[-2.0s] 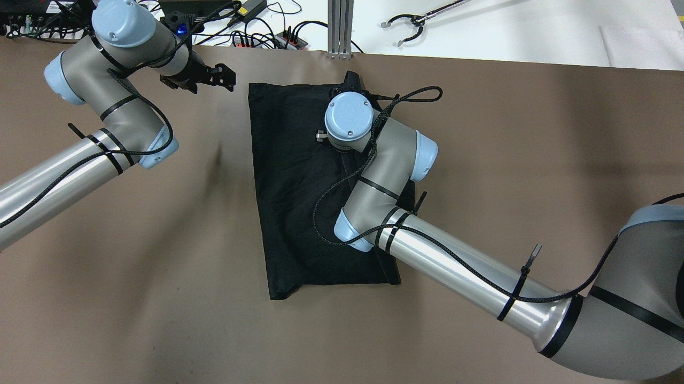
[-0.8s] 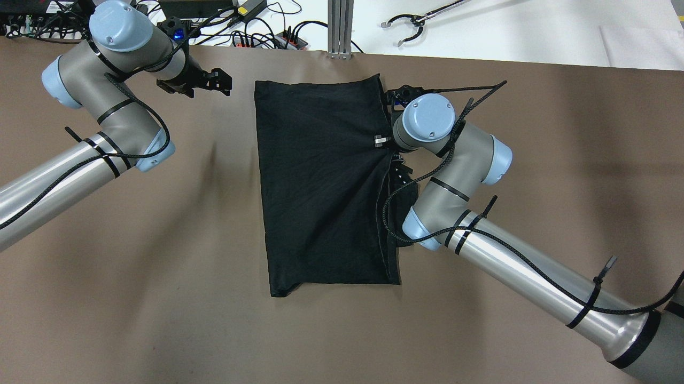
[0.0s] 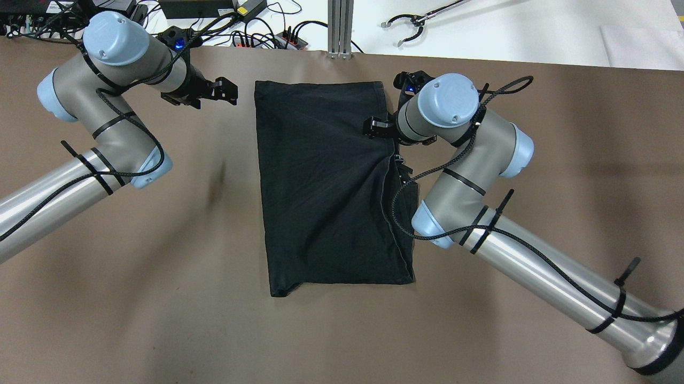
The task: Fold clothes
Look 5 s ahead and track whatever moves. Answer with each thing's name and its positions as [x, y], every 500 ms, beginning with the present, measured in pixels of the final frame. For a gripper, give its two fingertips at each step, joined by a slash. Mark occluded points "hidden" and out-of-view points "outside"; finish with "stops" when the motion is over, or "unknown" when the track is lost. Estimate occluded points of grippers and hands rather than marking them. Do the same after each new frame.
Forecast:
robot's left gripper: [202, 107]/[236, 103] [210, 173]/[242, 162] [229, 253]/[259, 232] [258, 282]/[284, 256] [267, 278]/[291, 251] [274, 276]/[297, 250] [283, 267]/[290, 259] stops
robot's right gripper: [372, 136]/[406, 143] [379, 180]/[411, 195] [388, 184]/[416, 207] [388, 181]/[416, 205] [387, 182]/[415, 206] [388, 182]/[416, 206] [389, 183]/[417, 207] [386, 195]/[414, 218] [388, 233]/[417, 252] [388, 237]/[417, 255] [388, 235]/[404, 247]

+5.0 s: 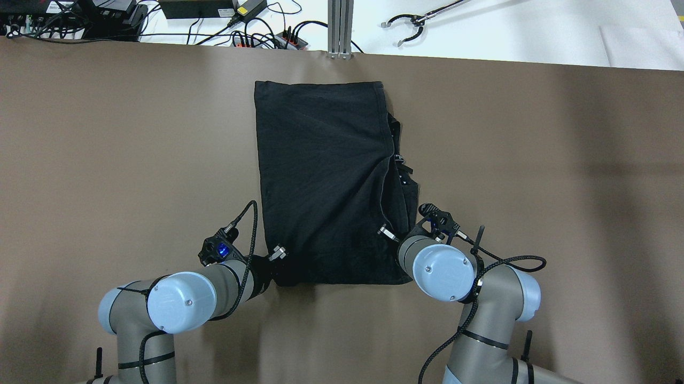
black T-shirt: [330, 186] [330, 186] [336, 197] [336, 239] [335, 242] [335, 223] [334, 209] [331, 204] stops
robot's left gripper: [286, 262]/[287, 262] [288, 261]/[289, 260] [287, 261]/[288, 260] [263, 303]/[264, 302] [263, 249]/[264, 248] [252, 203]/[253, 202] [273, 161]/[274, 160] [267, 143]/[288, 132] [251, 145]/[285, 127] [240, 151]/[275, 135] [239, 152]/[274, 136]
robot's right gripper: [388, 235]/[402, 246] [394, 238]/[397, 241] [399, 242]/[400, 243] [409, 301]/[410, 302] [404, 276]/[405, 277] [391, 216]/[392, 217] [394, 184]/[397, 185] [374, 157]/[404, 174] [350, 175]/[382, 193] [358, 220]/[360, 221] [362, 199]/[362, 199]

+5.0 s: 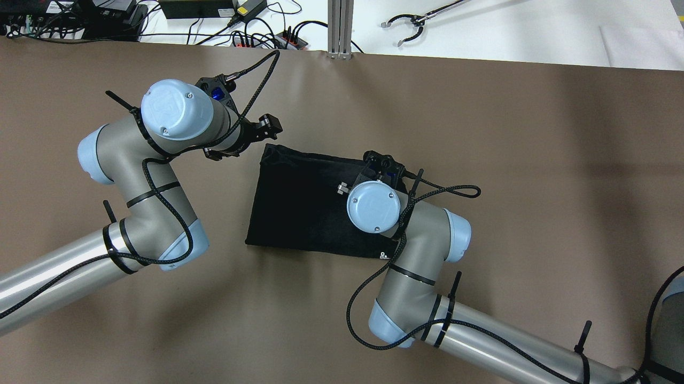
black T-shirt: [331, 204] [331, 203] [331, 203] [331, 202] [329, 196] [314, 166] stops
long reacher claw tool: [421, 20] [421, 20] [421, 20] [421, 20] [421, 20] [421, 20] [421, 20] [421, 20] [428, 19] [436, 17] [428, 58]
robot's left gripper: [239, 152]/[274, 136] [240, 153]/[274, 137] [250, 171]/[285, 157] [273, 201]/[299, 193] [288, 161]/[288, 161] [278, 120]/[278, 120] [275, 106]/[289, 100] [201, 108]/[233, 98] [53, 99]/[92, 100] outside outside
robot's right gripper: [362, 196]/[362, 196] [385, 144]/[385, 144] [380, 107]/[385, 110] [363, 99]/[392, 112] [368, 104]/[401, 118] [370, 106]/[403, 119] [365, 117]/[400, 130] [412, 140]/[450, 144] [540, 148]/[584, 140] outside outside

